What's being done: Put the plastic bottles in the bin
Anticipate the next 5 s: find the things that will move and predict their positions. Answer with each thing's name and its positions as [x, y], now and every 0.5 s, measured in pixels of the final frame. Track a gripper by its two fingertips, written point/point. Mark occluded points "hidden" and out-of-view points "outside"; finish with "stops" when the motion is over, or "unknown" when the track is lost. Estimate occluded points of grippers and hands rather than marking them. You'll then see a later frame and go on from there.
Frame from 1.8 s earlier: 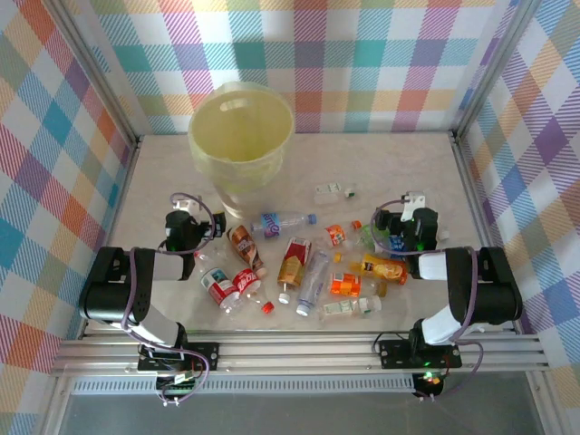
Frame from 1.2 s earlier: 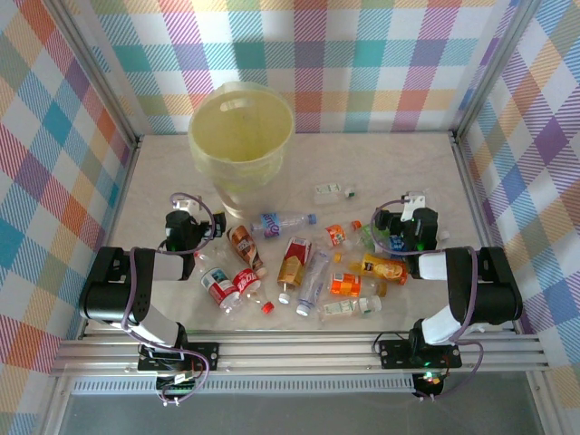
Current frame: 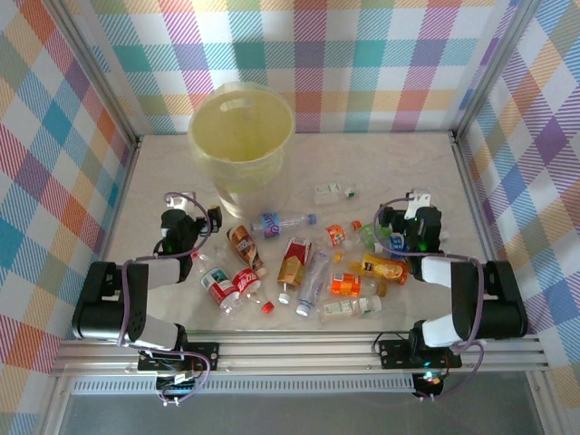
robot's left gripper: [181, 206]/[212, 206] [174, 206]/[205, 199] [193, 231]/[220, 221] [225, 235]/[245, 231] [238, 221]/[258, 229] [245, 229]/[262, 241] stops
robot's right gripper: [393, 201]/[425, 204] [402, 190]/[435, 198] [377, 195]/[407, 199] [344, 198]/[372, 191] [340, 198]/[364, 181] [331, 192]/[352, 173] [329, 199]/[347, 179] [332, 203]/[349, 187] [333, 205]/[350, 194] [334, 204]/[352, 196] [341, 207]/[354, 202]

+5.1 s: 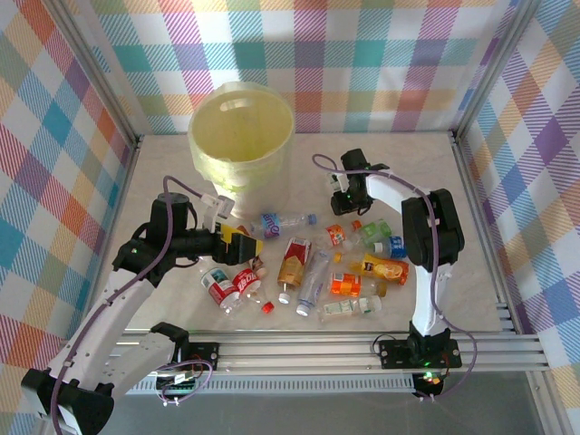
clear bottle with white and green label: [338, 190] [340, 186] [341, 184] [323, 183] [319, 179] [314, 182] [307, 177] [297, 164] [281, 143] [266, 123] [257, 120]
robot's left gripper: [243, 231]/[261, 244] [240, 226]/[261, 234] [262, 219]/[284, 220] [288, 194]/[306, 197] [293, 180]/[305, 182] [306, 172]/[312, 172] [308, 170]/[311, 170] [289, 150]/[296, 150] [268, 127]/[283, 130] [249, 102]/[267, 106] [244, 99]/[262, 105]
robot's right gripper: [342, 206]/[354, 202] [346, 201]/[357, 198] [341, 204]/[351, 204] [325, 205]/[331, 206] [322, 198]/[323, 200] [317, 203]/[317, 205] [316, 205]/[316, 207] [326, 205]/[330, 195] [343, 205]/[360, 189] [344, 213]/[361, 197] [344, 216]/[362, 201]

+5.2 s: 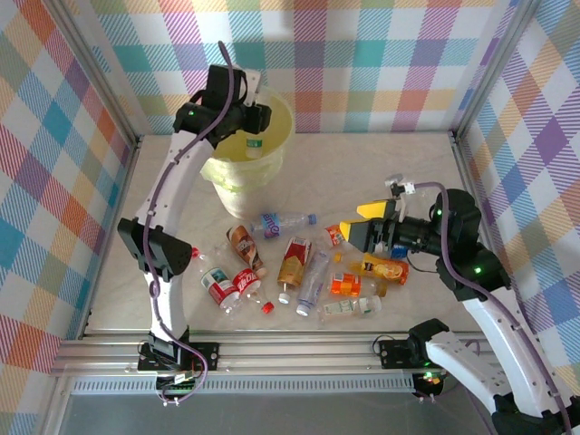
robot's left gripper: [245, 107]/[262, 113] [245, 132]/[260, 138] [248, 144]/[263, 150] [250, 150]/[265, 156] [249, 151]/[269, 158] [245, 146]/[273, 156] [235, 115]/[267, 120] [257, 143]/[282, 154] [304, 189]/[317, 209] [321, 208]/[331, 231] [319, 212]/[330, 235]
robot's right gripper: [343, 215]/[362, 202] [341, 218]/[360, 206] [339, 219]/[358, 209] [347, 212]/[373, 216] [358, 211]/[388, 215] [357, 214]/[388, 217] [359, 221]/[391, 225] [371, 219]/[405, 228] [397, 222]/[427, 242] [407, 229]/[425, 251] [408, 232]/[421, 256]

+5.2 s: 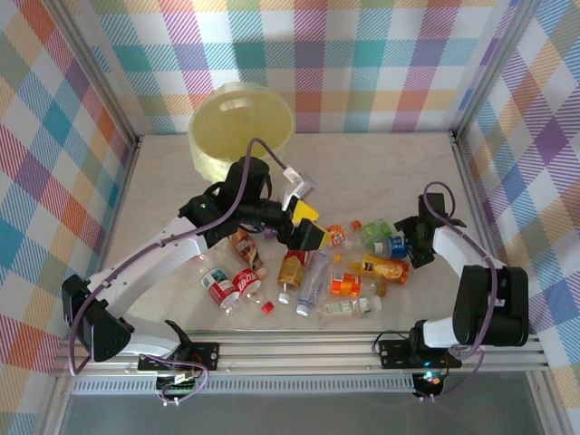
blue-label bottle with white cap: [405, 246] [406, 246] [408, 243] [409, 229] [382, 207] [362, 194] [353, 196] [344, 198] [339, 199] stops
robot's left gripper: [319, 214]/[330, 237] [320, 214]/[331, 238] [321, 215]/[332, 239] [322, 215]/[333, 238] [324, 219]/[337, 239] [322, 216]/[338, 235] [322, 207]/[339, 225] stops
robot's right gripper: [407, 230]/[419, 255] [409, 234]/[417, 256] [414, 231]/[420, 249] [419, 214]/[427, 233] [387, 182]/[404, 195] [352, 175]/[371, 184] [337, 179]/[354, 186] [329, 179]/[346, 185] [328, 179]/[345, 186] [327, 180]/[344, 186] [321, 180]/[346, 189]

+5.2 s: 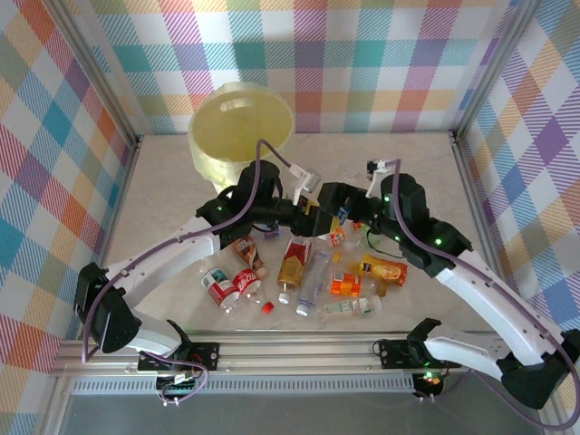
blue-label bottle with white cap: [340, 200] [329, 189] [306, 145] [267, 114] [257, 117] [257, 130] [256, 137] hidden hidden hidden hidden
robot's left gripper: [330, 211]/[339, 221] [319, 200]/[331, 210] [292, 156]/[309, 165] [251, 123]/[269, 129] [245, 130]/[262, 135] [245, 145]/[261, 150] [244, 149]/[262, 155] [240, 143]/[265, 151] [231, 126]/[262, 135] [248, 130]/[277, 148] [299, 188]/[317, 211]
robot's right gripper: [326, 181]/[354, 189] [336, 195]/[365, 188] [342, 215]/[370, 198] [341, 218]/[370, 200] [338, 219]/[365, 200] [336, 220]/[363, 200] [336, 220]/[362, 201] [337, 221]/[366, 205] [342, 215]/[375, 207] [371, 207]/[403, 218] [376, 211]/[404, 229]

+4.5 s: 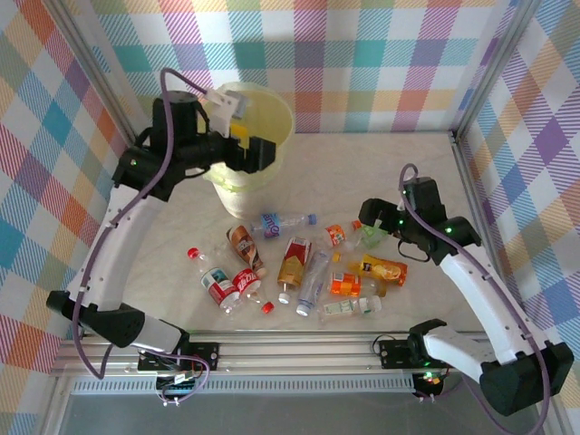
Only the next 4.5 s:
bottle with lime green label: [372, 234] [372, 234] [372, 234] [372, 234] [374, 231] [375, 212] [361, 190] [350, 197] [341, 206] [337, 211]
robot's left gripper: [247, 129]/[276, 146] [299, 187]/[316, 211] [324, 216]/[336, 242] [332, 228]/[344, 256] [332, 227]/[343, 256] [332, 229]/[346, 254] [334, 227]/[352, 247] [328, 215]/[349, 231] [328, 214]/[347, 227] [329, 211]/[343, 219]
robot's right gripper: [371, 207]/[403, 218] [376, 211]/[404, 229] [379, 214]/[401, 234] [377, 219]/[395, 237] [379, 216]/[392, 230] [386, 191]/[398, 203] [367, 164]/[382, 173] [354, 168]/[368, 176] [339, 180]/[353, 186] [332, 182]/[346, 188]

